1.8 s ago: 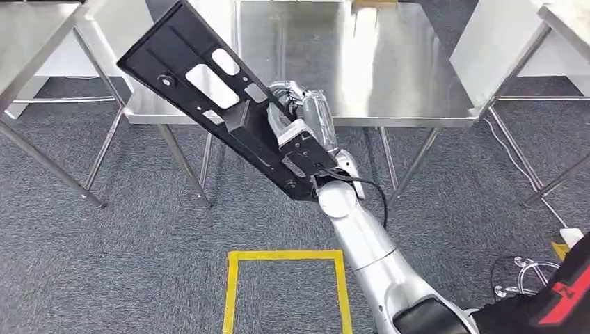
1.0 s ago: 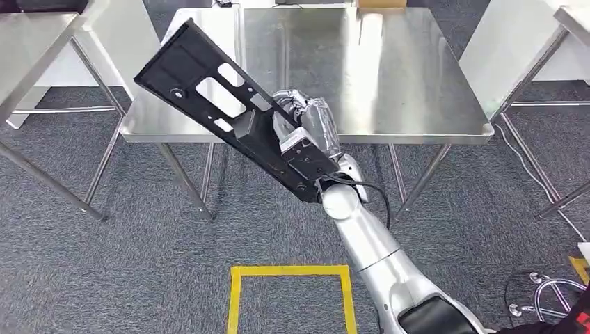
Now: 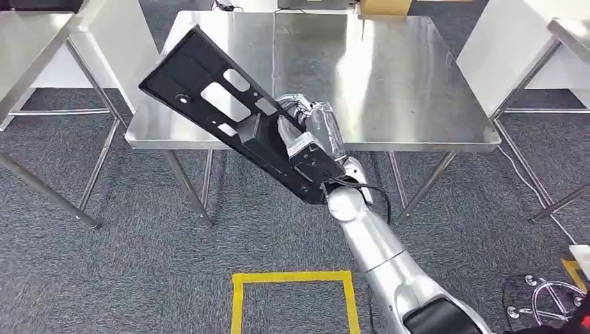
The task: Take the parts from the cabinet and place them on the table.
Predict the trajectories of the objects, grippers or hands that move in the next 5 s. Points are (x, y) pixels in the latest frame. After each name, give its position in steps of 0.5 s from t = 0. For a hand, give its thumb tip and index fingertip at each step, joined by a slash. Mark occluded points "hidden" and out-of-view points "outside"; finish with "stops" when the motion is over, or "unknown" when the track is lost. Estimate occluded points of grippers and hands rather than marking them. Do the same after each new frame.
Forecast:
black license plate holder: (255, 130) (254, 131) (252, 133) (251, 133) (251, 134) (246, 125) (234, 111) (216, 103) (209, 105) (209, 107) (205, 112)
gray robot hand: (281, 118)/(278, 102) (280, 119)/(277, 103) (278, 121)/(275, 104) (276, 121)/(274, 104) (276, 120)/(273, 103) (269, 110)/(265, 94) (257, 95)/(251, 78) (240, 83)/(232, 65) (229, 85)/(221, 66) (227, 88)/(219, 69) (223, 95)/(215, 75)

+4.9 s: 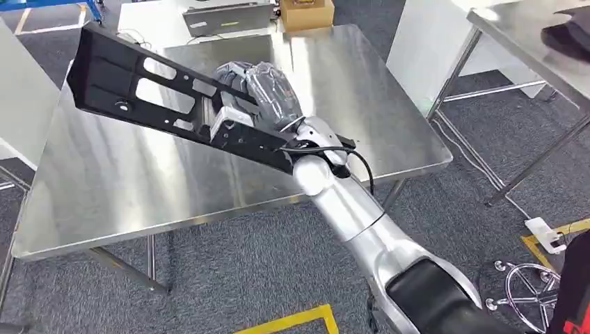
black license plate holder: (206, 112) (203, 114) (212, 122) (240, 142) (267, 163) (271, 163) stops
gray robot hand: (224, 94)/(216, 74) (221, 98)/(213, 77) (219, 108)/(209, 87) (229, 138)/(219, 118) (252, 167)/(244, 144) (268, 178)/(258, 145) (266, 184)/(255, 139) (249, 177)/(246, 130) (228, 127)/(222, 72) (367, 165)/(272, 82) (374, 194)/(280, 119)

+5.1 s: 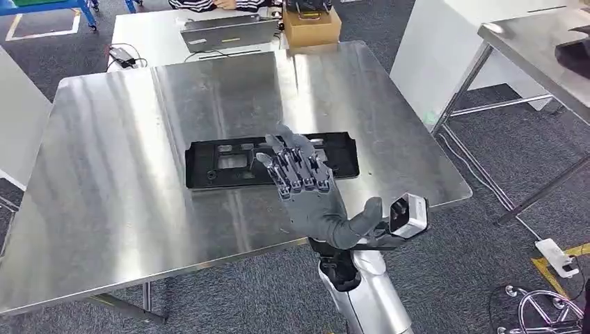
black license plate holder: (272, 161) (263, 156) (265, 144) (267, 129) (277, 111) (272, 93) (271, 74) (272, 56) (266, 45) (250, 37) (197, 43)
gray robot hand: (375, 200)/(282, 126) (357, 199)/(272, 141) (339, 201)/(262, 152) (324, 213)/(266, 172) (329, 251)/(302, 222) outside outside outside outside outside outside
human hand on the left: outside outside outside outside (516, 237)/(511, 240) (494, 209)/(490, 207) (483, 190)/(478, 187) (475, 173)/(470, 169) (465, 156)/(461, 153) (444, 138)/(440, 136) (397, 123)/(393, 121)

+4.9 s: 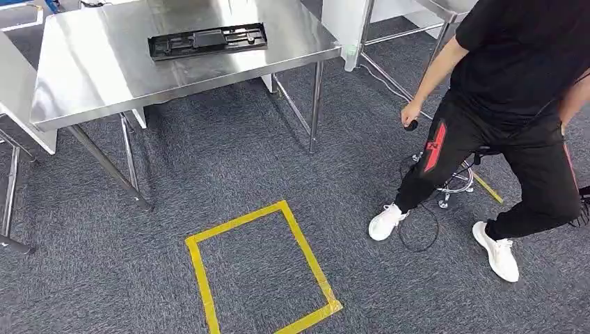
black license plate holder: (208, 42) (149, 49) (83, 65) (13, 81) hidden hidden hidden hidden hidden hidden hidden
human hand on the left: (407, 125)/(403, 124) (359, 111)/(355, 109) (311, 106)/(307, 104) (262, 105)/(257, 103) (220, 115)/(215, 114) (173, 122)/(168, 122) (116, 140)/(110, 140) (60, 162)/(53, 163) (11, 197)/(4, 200) outside outside
human hand on the right: (561, 129)/(563, 136) (492, 97)/(495, 103) (431, 78)/(436, 86) (374, 71)/(380, 78) (325, 65)/(332, 72) (271, 60)/(279, 67) (214, 68)/(223, 74) (158, 74)/(168, 79) (96, 97)/(108, 101) (47, 111)/(60, 114) outside

